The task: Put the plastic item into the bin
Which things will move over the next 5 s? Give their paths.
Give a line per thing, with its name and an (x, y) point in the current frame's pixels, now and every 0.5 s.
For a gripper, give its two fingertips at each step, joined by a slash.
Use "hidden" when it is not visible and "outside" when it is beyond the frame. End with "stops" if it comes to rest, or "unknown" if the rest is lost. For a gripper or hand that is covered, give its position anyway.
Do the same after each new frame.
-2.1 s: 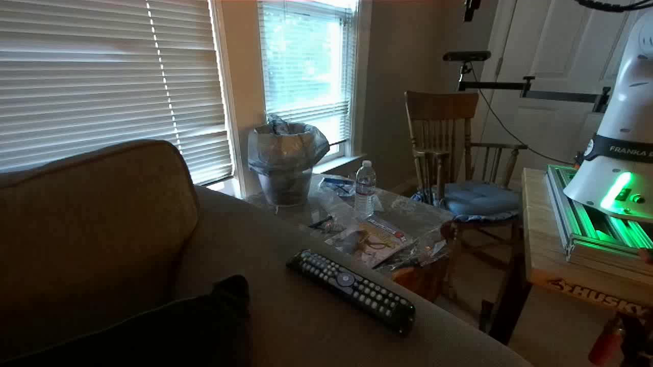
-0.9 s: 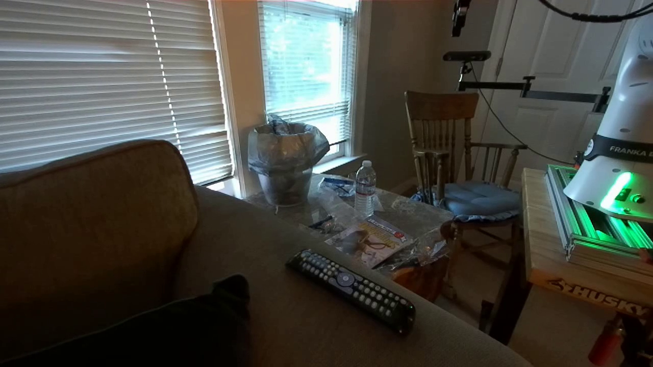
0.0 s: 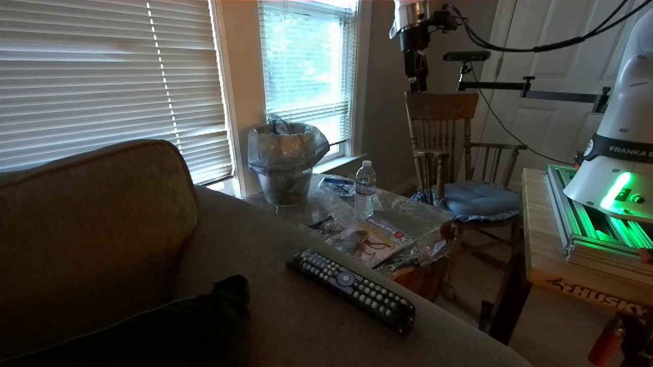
gripper: (423, 91)/(415, 92) (406, 112)/(391, 114) (402, 120)/(386, 123) (402, 138)/(385, 143) (392, 157)/(373, 161) (381, 169)/(361, 173) (379, 177)/(360, 180) (380, 178)/(360, 181) (383, 187)/(363, 191) (383, 195)/(363, 199) (377, 202)/(364, 204)

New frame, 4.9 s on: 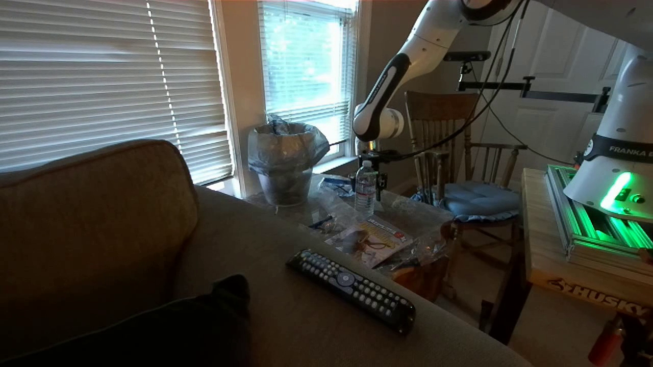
small clear plastic wrapper: (372, 203) (372, 203) (372, 199) (370, 176) (361, 147) (348, 123) (328, 106) (305, 97) (287, 104) (281, 118) hidden
gripper: (379, 200)/(363, 203) (371, 202)/(367, 202) (372, 198)/(371, 198) (366, 175)/(366, 175) (358, 146)/(357, 146) (348, 122)/(347, 122) (329, 108)/(328, 108) (306, 98)/(305, 97) (289, 104)/(289, 104) (283, 124)/(283, 123) (281, 137)/(280, 137)

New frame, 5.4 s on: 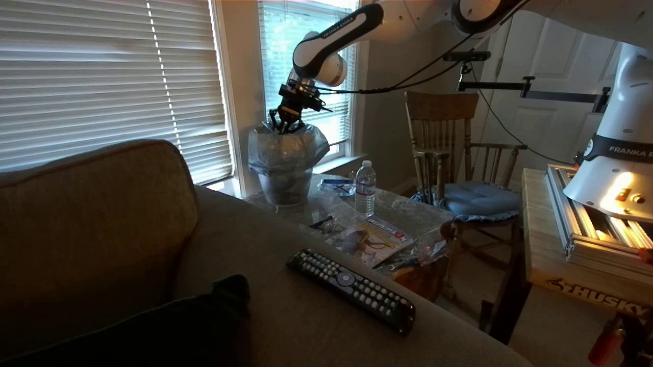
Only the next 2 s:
gripper: (280, 141)/(279, 141) (287, 139)/(275, 135) (299, 121)/(277, 113) (308, 119)/(287, 112) (334, 119)/(313, 116)

